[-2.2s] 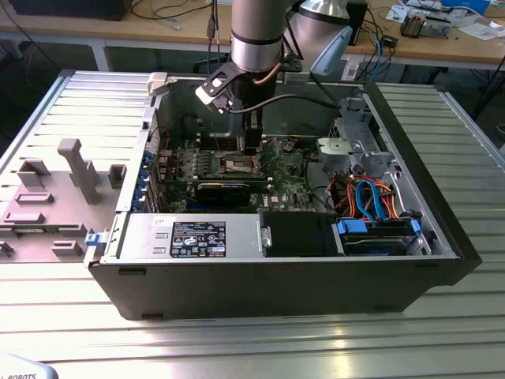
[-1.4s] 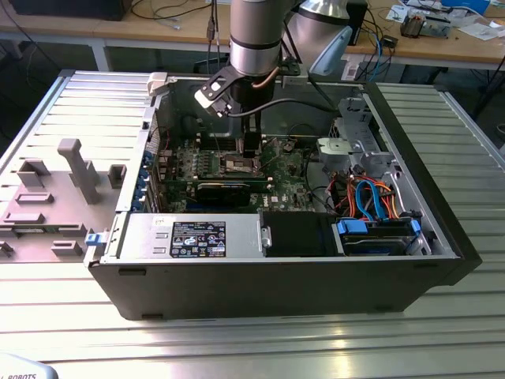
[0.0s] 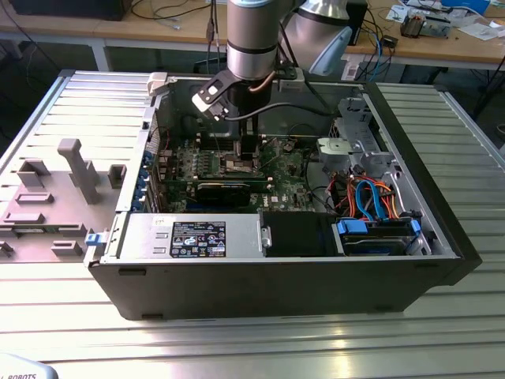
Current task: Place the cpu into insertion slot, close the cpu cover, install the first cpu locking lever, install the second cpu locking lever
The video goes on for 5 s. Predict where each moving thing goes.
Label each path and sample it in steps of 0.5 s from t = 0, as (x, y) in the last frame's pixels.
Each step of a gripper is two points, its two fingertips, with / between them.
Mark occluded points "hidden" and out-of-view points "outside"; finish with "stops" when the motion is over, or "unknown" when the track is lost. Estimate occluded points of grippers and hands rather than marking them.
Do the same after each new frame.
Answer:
silver square CPU chip: (246, 154) (244, 155) (242, 157) (241, 158) (240, 159) stops
gripper: (246, 160)/(245, 144) (244, 161)/(243, 146) (242, 164)/(241, 149) (240, 166)/(240, 151) (240, 167)/(239, 152) (239, 170)/(238, 154) stops

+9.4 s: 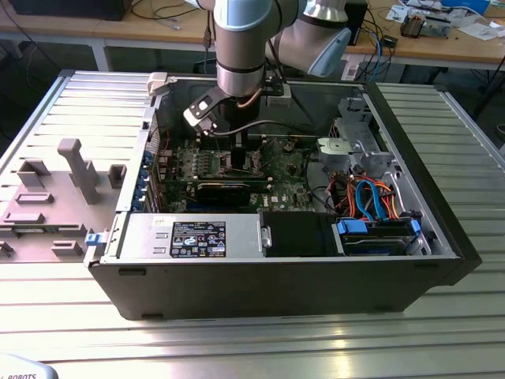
gripper: (238, 170)/(237, 153) (238, 165)/(238, 165) (241, 157)/(241, 157) (243, 152)/(243, 152) (244, 142)/(244, 142) (244, 137)/(244, 137) (244, 136)/(244, 136) (244, 136)/(244, 136) (245, 136)/(245, 136) (253, 137)/(253, 137) (261, 138)/(261, 138)

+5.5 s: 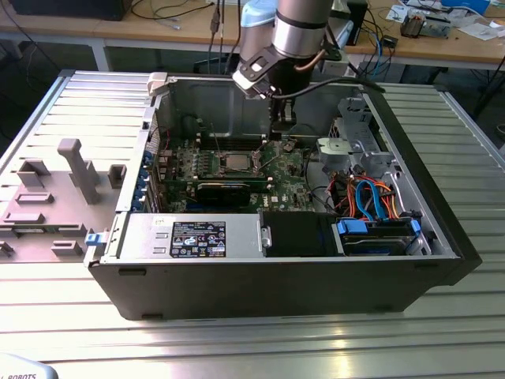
metal CPU socket cover: (267, 154) (267, 154) (267, 154) (267, 154) (262, 153) (257, 152) (252, 152) (248, 155) (244, 158) (240, 161) (238, 162)
gripper: (274, 140)/(274, 140) (283, 142)/(283, 141) (289, 144)/(288, 144) (289, 147)/(289, 147) (281, 147)/(281, 147) (269, 147)/(269, 147) (256, 148)/(256, 148) (246, 151)/(245, 151) (237, 155)/(237, 155) (232, 158)/(232, 158) (229, 161)/(229, 161)

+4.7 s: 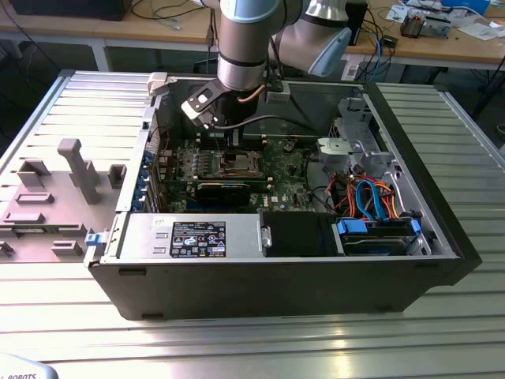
gripper: (230, 159)/(230, 159) (229, 162)/(229, 162) (228, 163)/(228, 163) (229, 163)/(229, 163) (230, 159)/(230, 159) (235, 159)/(235, 158) (239, 156)/(239, 155) (240, 150)/(240, 150) stops

